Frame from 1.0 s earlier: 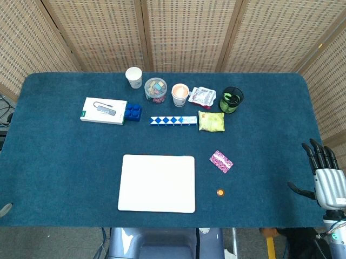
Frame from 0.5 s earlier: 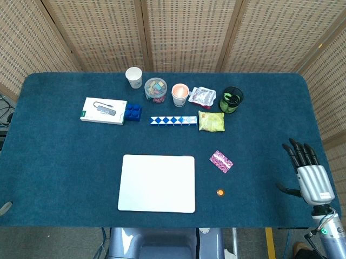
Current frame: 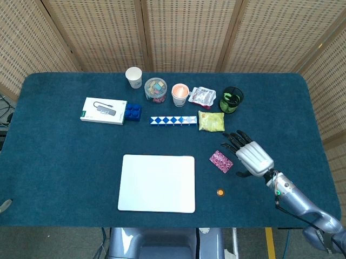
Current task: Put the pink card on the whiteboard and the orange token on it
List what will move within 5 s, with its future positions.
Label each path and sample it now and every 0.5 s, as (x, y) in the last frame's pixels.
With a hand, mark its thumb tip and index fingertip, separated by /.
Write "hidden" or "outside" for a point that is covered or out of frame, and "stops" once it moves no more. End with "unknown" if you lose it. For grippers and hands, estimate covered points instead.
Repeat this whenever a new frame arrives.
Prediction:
pink patterned card: (221, 162) (221, 162) (221, 162) (221, 162) (221, 163) (210, 166) (190, 168) (169, 169) (165, 169) stops
right robot hand: (237, 173)/(222, 145) (230, 167)/(215, 144) (231, 169)/(217, 148) (229, 170)/(215, 149) (229, 170)/(215, 151) (220, 173)/(205, 154) (200, 177)/(183, 155) (184, 180)/(165, 151) (194, 181)/(177, 151) (215, 191)/(202, 172) (222, 195)/(213, 179)

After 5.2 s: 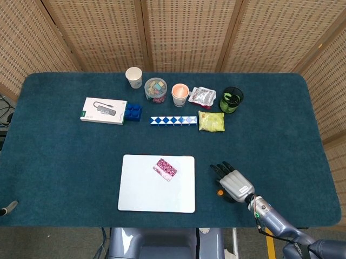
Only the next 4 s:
round orange token: (221, 193) (221, 193) (220, 194) (207, 186) (182, 174) (168, 168) stops
right robot hand: (224, 196)/(216, 181) (222, 197)/(216, 186) (221, 198)/(216, 186) (208, 191)/(204, 178) (184, 180)/(182, 170) (171, 174)/(165, 163) (172, 174)/(164, 160) (180, 170)/(169, 145) (209, 159)/(202, 126)
left robot hand: (17, 201)/(0, 169) (17, 201)/(0, 169) (17, 201)/(0, 169) (16, 201)/(0, 169) (15, 200)/(0, 169) (13, 199)/(0, 168) stops

